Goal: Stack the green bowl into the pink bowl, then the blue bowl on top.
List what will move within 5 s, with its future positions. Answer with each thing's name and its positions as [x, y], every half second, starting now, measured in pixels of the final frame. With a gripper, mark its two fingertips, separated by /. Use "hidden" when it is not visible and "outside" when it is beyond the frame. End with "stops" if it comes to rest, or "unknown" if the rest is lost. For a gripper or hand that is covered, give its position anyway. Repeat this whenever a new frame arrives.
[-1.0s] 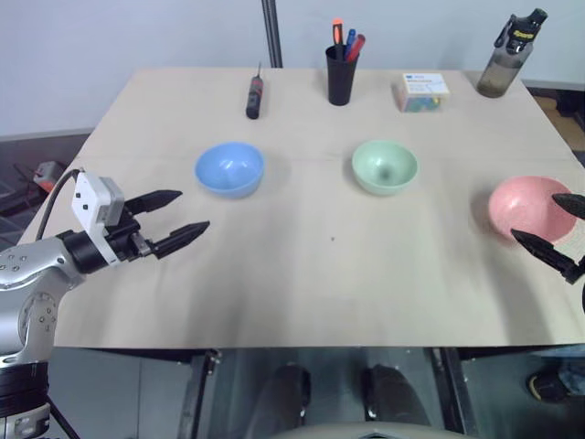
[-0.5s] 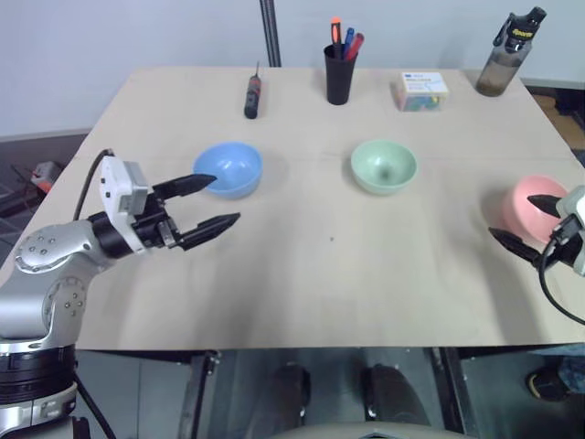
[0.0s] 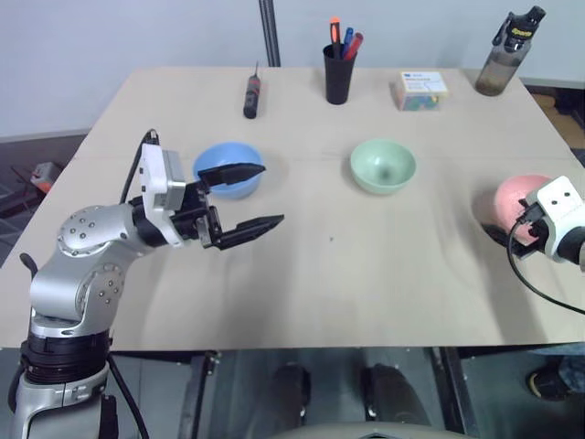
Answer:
pink bowl: [534, 209] [513, 209] [390, 223] [338, 234] [336, 234] [335, 234] [335, 234] [336, 234] stops
green bowl: [384, 166] [384, 166] [384, 166] [383, 166] [380, 166] [367, 179] [342, 213] [336, 228] stops
blue bowl: [229, 169] [229, 169] [229, 169] [227, 169] [224, 170] [222, 170] [222, 170] [223, 170] [225, 168] [224, 165] [241, 155]
left gripper: [266, 168]/[284, 217] [269, 169]/[287, 219] [264, 169]/[285, 217] [263, 172]/[286, 216] [257, 178]/[283, 216] [254, 174]/[280, 213] [253, 169]/[279, 209] [232, 166]/[261, 200] [203, 166]/[231, 191] [217, 175]/[234, 196] [241, 181]/[245, 188]
right gripper: [518, 201]/[481, 225] [485, 218]/[475, 224] [380, 242]/[372, 256] [358, 211]/[348, 244] [389, 163]/[377, 193] [359, 188]/[355, 203] [331, 221]/[329, 237] [327, 198]/[320, 240] [345, 142]/[327, 195] [370, 141]/[350, 190] [384, 149]/[363, 198]

